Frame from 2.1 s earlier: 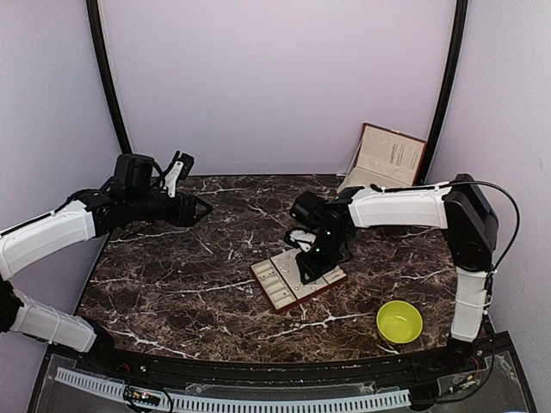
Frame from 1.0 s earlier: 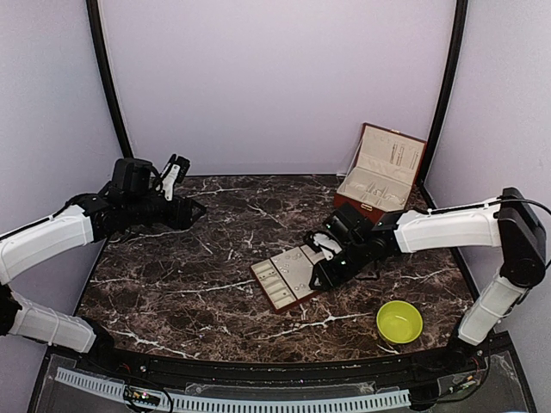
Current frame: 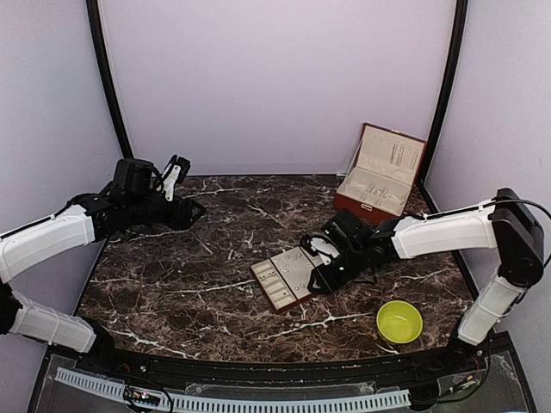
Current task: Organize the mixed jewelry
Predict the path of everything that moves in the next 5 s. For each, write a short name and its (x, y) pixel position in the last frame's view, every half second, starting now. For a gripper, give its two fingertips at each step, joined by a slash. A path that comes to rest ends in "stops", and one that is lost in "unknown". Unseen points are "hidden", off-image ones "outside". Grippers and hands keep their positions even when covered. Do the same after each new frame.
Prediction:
small silver earring: (310, 286) (310, 286) (310, 286) (309, 286) (307, 284) (309, 280) (307, 268) (300, 255) (294, 249) stops
robot's left gripper: (188, 204)/(205, 211) (188, 204)/(205, 211) (188, 204)/(205, 211) (188, 204)/(205, 211) (188, 204)/(205, 211) (188, 204)/(205, 211) (205, 208)/(219, 221) (252, 231)/(262, 251) (280, 243)/(286, 259) (292, 245)/(295, 253) (296, 251)/(297, 253)
robot's right gripper: (310, 289)/(317, 284) (309, 291)/(315, 287) (309, 290)/(314, 287) (311, 286)/(314, 284) (308, 283)/(310, 282) (311, 279)/(312, 279) (309, 266)/(309, 266) (300, 253)/(300, 253) (296, 247)/(296, 247) stops

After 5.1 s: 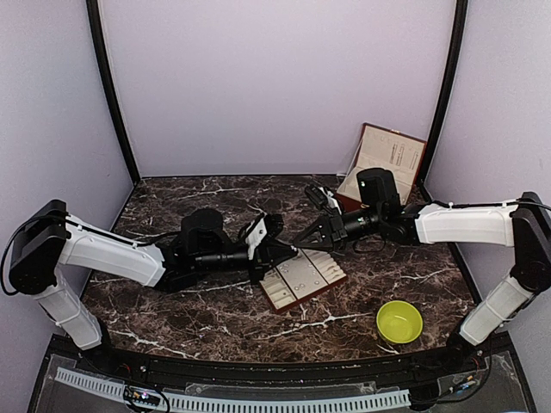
small silver earring: (293, 247) (291, 246) (275, 237) (264, 232) (265, 240) (264, 244) (264, 244) (263, 244) (268, 244) (292, 253) (309, 267)
robot's left gripper: (296, 252)/(297, 253) (294, 251)/(294, 251) (277, 249)/(278, 249) (265, 238)/(265, 238) (265, 247)/(265, 247) (265, 251)/(265, 252) (265, 252)/(265, 252) (264, 252)/(264, 253) (262, 248)/(266, 256) (253, 236)/(261, 248) (227, 209)/(239, 218)
robot's right gripper: (295, 244)/(295, 244) (294, 241)/(296, 244) (306, 224)/(313, 226) (298, 235)/(308, 234) (273, 246)/(281, 244) (265, 245)/(270, 244) (264, 244)/(268, 244) (264, 244)/(265, 244) (266, 242)/(267, 242) (297, 245)/(298, 244) (315, 271)/(316, 271)

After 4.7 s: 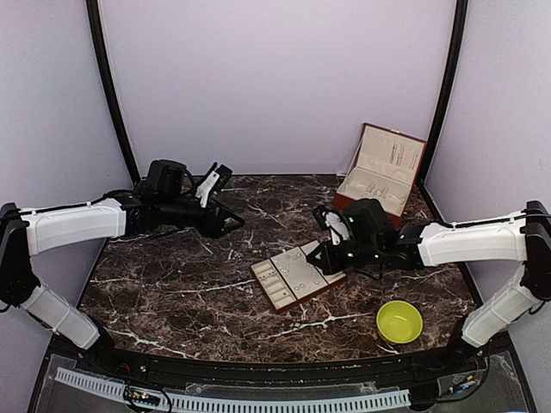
small silver earring: (307, 260) (311, 273) (308, 279) (309, 282) stops
robot's right gripper: (308, 258)/(309, 258) (312, 272)/(313, 271) (309, 279)/(310, 278) (310, 282)/(311, 282) (311, 282)/(311, 281) (311, 281)/(312, 281) (312, 280)/(313, 280) (313, 285)/(313, 284) (312, 286)/(313, 286) (310, 288)/(313, 286) (308, 281)/(313, 278)

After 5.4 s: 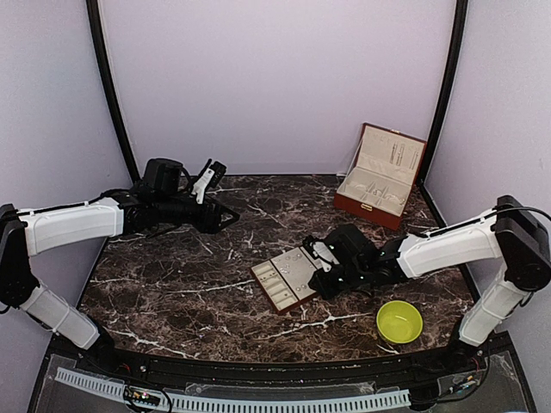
robot's left gripper: (226, 209)/(238, 217) (225, 209)/(238, 217) (218, 212)/(231, 219) (180, 243)/(193, 242) (174, 268)/(185, 267) (178, 271)/(189, 270) (182, 271)/(193, 270) (178, 269)/(188, 270) (186, 270)/(193, 270) (187, 271)/(192, 272) (185, 272)/(189, 273)
robot's right gripper: (310, 285)/(313, 283) (310, 285)/(311, 284) (308, 272)/(313, 269) (322, 255)/(327, 253) (323, 255)/(328, 253) (322, 255)/(328, 254) (323, 257)/(328, 255) (322, 260)/(327, 259) stops

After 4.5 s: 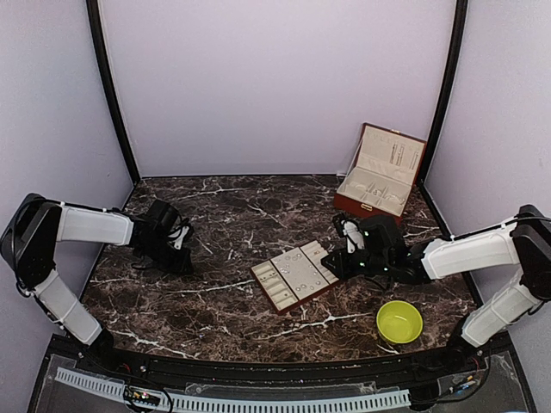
small stud earring: (189, 275) (189, 275) (193, 272) (209, 262) (252, 249) (265, 256) (267, 260) (268, 262) (269, 263) stops
robot's left gripper: (187, 271)/(192, 272) (185, 272)/(189, 273) (187, 270)/(189, 270) (204, 263)/(205, 263) (250, 247)/(250, 247) (262, 252)/(262, 252) (265, 257)/(265, 257) (267, 260)/(267, 260) (268, 262)/(268, 262) (267, 264)/(267, 264) (266, 267)/(266, 267)
robot's right gripper: (323, 261)/(328, 260) (323, 263)/(328, 261) (323, 263)/(329, 262) (317, 259)/(322, 258) (302, 259)/(306, 257) (275, 265)/(277, 263) (270, 267)/(272, 265) stops

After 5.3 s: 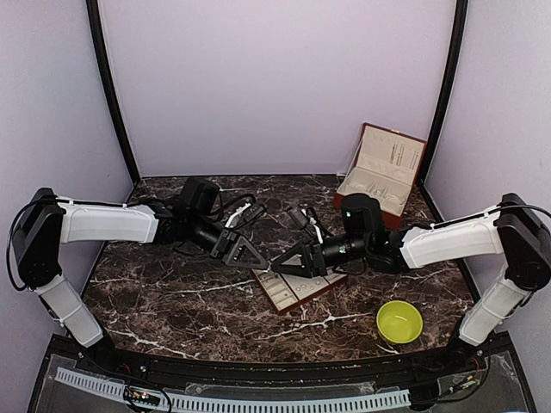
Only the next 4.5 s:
small stud earring: (269, 268) (269, 268) (268, 267) (268, 266) (271, 269) (272, 264) (274, 257) stops
robot's left gripper: (267, 267)/(267, 267) (267, 267)/(267, 267) (267, 266)/(267, 266) (267, 266)/(266, 266) (266, 257)/(264, 261) (260, 241)/(261, 257) (267, 252)/(268, 265) (273, 256)/(273, 264) stops

